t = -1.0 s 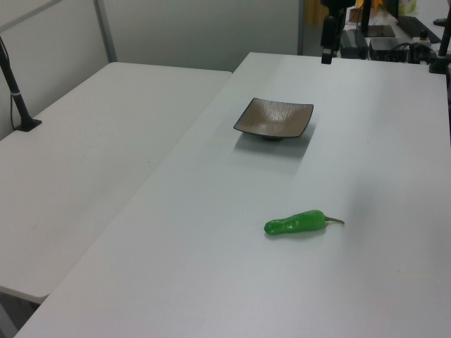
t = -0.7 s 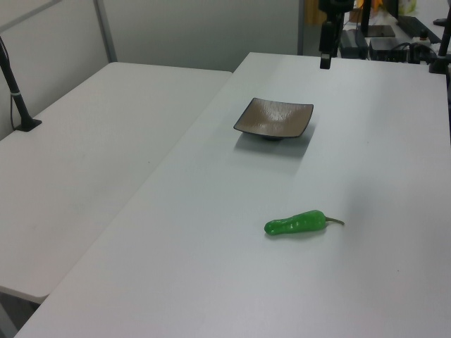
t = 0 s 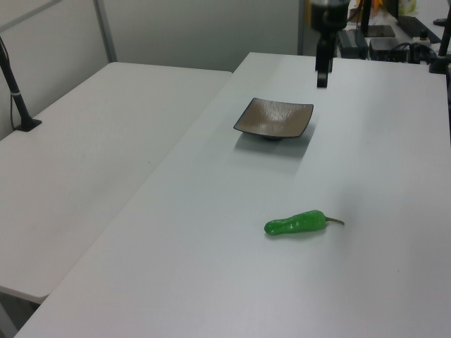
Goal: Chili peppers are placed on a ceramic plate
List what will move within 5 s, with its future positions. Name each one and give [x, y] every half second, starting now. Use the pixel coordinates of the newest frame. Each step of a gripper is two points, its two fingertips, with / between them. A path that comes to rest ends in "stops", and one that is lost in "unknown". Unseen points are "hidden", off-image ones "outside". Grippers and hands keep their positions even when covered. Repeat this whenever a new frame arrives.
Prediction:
green chili pepper: [300, 223] [300, 223] [300, 223] [300, 223] [300, 223] [299, 221] [297, 214] [295, 176] [296, 126] [299, 85] [286, 85]
gripper: [327, 73]/[322, 87] [320, 115]/[320, 132] [302, 154]/[305, 173] [298, 186]/[302, 207] [298, 209]/[301, 232] [302, 215]/[306, 234] [302, 219]/[304, 230] [300, 182]/[300, 192] [303, 123]/[301, 130] [307, 92]/[304, 97] [293, 91]/[289, 96]

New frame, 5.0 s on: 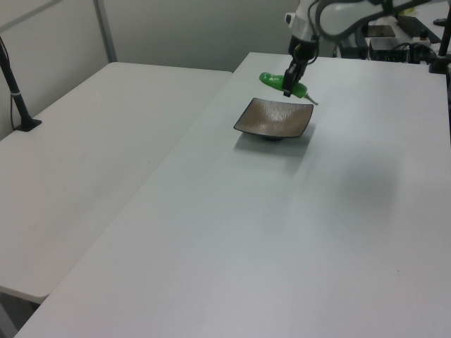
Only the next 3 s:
green chili pepper: [285, 85] [273, 101] [269, 112] stops
gripper: [292, 92]/[287, 97] [277, 107]/[273, 112] [272, 115]/[267, 120] [273, 101]/[262, 113] [299, 61]/[287, 72] [342, 40]/[332, 51] [336, 53]/[330, 65]

